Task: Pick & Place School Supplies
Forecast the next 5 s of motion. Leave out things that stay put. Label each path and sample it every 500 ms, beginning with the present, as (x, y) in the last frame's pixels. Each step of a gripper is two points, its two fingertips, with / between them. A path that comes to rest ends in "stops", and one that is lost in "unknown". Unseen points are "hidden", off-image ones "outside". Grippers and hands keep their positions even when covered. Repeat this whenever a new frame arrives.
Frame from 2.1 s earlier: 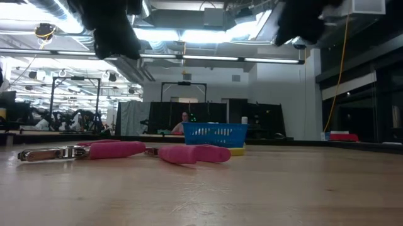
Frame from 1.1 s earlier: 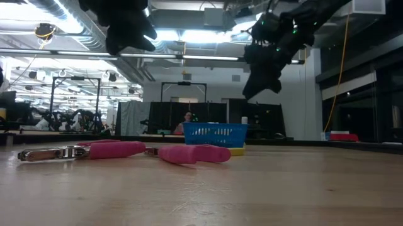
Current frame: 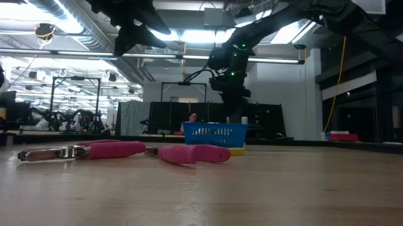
robot's left gripper: (166, 46)/(169, 36) (168, 41)/(172, 30) (176, 28)/(179, 15) (175, 22)/(177, 8) (175, 22)/(176, 9) (174, 23)/(176, 9) (174, 23)/(176, 9) (174, 22)/(176, 7) (172, 17)/(173, 2) (169, 28)/(171, 17) (169, 47)/(170, 39)
robot's right gripper: (227, 111)/(231, 111) (243, 113)/(238, 112) (240, 122)/(234, 121) (237, 126)/(232, 124) (241, 131)/(233, 129) (248, 139)/(238, 137) (242, 140)/(233, 137) (240, 141)/(234, 139) (242, 135)/(241, 135) (233, 65)/(233, 66) (285, 27)/(284, 29)

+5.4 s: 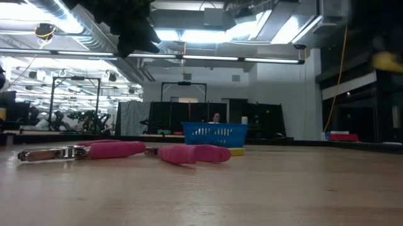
robot's left gripper: (159, 51)/(160, 43) (157, 50)/(160, 42) (157, 50)/(160, 42) (157, 51)/(160, 43) (162, 37)/(166, 29) (156, 24)/(158, 15) (155, 24)/(157, 15) stops
robot's right gripper: outside/(401, 58) outside outside outside (284, 36)/(284, 59) (253, 93)/(246, 109) (236, 128)/(229, 134) (234, 135)/(228, 137) (233, 136)/(228, 138) (230, 144)/(226, 145) (232, 148)/(229, 148)

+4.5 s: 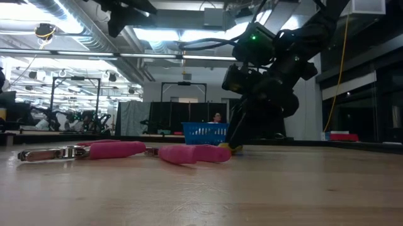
yellow eraser: (229, 149) (225, 148) (227, 149) (306, 73) hidden hidden hidden hidden hidden hidden hidden
robot's left gripper: (155, 24)/(157, 14) (154, 22)/(156, 12) (154, 21)/(156, 10) (153, 19)/(155, 9) (154, 15)/(156, 5) (156, 13)/(157, 2) (156, 15)/(159, 5) (150, 26)/(153, 17) (149, 18)/(151, 8) (144, 16)/(147, 5) (135, 3)/outside
robot's right gripper: (230, 144)/(226, 145) (232, 148)/(229, 148) (233, 147)/(233, 148) (374, 55)/(368, 60) outside outside outside (219, 41)/(229, 60) (190, 83)/(206, 91) (194, 115)/(210, 123) (193, 122)/(209, 128)

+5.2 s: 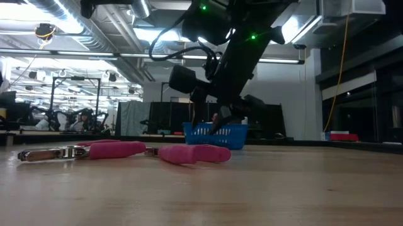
robot's left gripper: (133, 2)/outside (134, 0)/outside outside outside outside outside outside outside (139, 1)/outside (147, 20)/(149, 7) (155, 10)/outside
robot's right gripper: (193, 123)/(209, 128) (197, 138)/(213, 141) (212, 145)/(228, 146) (220, 146)/(224, 146) (369, 49)/(373, 52) outside outside outside outside outside (213, 61)/(219, 70)

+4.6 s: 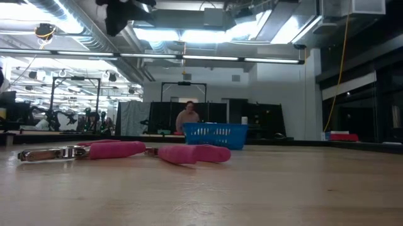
pink-handled hole punch: (191, 154) (191, 154) (191, 154) (248, 114) (295, 83) hidden hidden hidden hidden hidden hidden
pink-handled hole punch: (87, 151) (87, 151) (87, 151) (76, 151) (67, 152) stops
robot's left gripper: (153, 19)/(154, 7) (154, 10)/outside (152, 10)/outside (151, 7)/outside (151, 8)/outside (152, 10)/outside (151, 14)/(153, 3) (117, 47)/(116, 36) (110, 97)/(104, 87) (102, 135)/(91, 118) (110, 159)/(104, 151)
robot's right gripper: outside (210, 76)/(215, 84) (204, 136)/(211, 140) (217, 152)/(218, 152) (339, 68)/(341, 69) outside outside outside outside outside outside

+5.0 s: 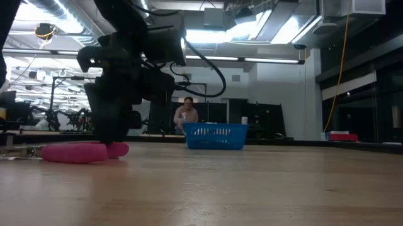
pink-handled hole punch: (67, 152) (171, 79) (254, 21) hidden hidden hidden hidden hidden hidden hidden hidden
robot's left gripper: (110, 159)/(104, 151) (154, 129)/(154, 127) outside outside outside outside (294, 2)/outside (236, 73)/(240, 63) (182, 108)/(183, 100) (155, 76)/(155, 65) (152, 73)/(154, 60)

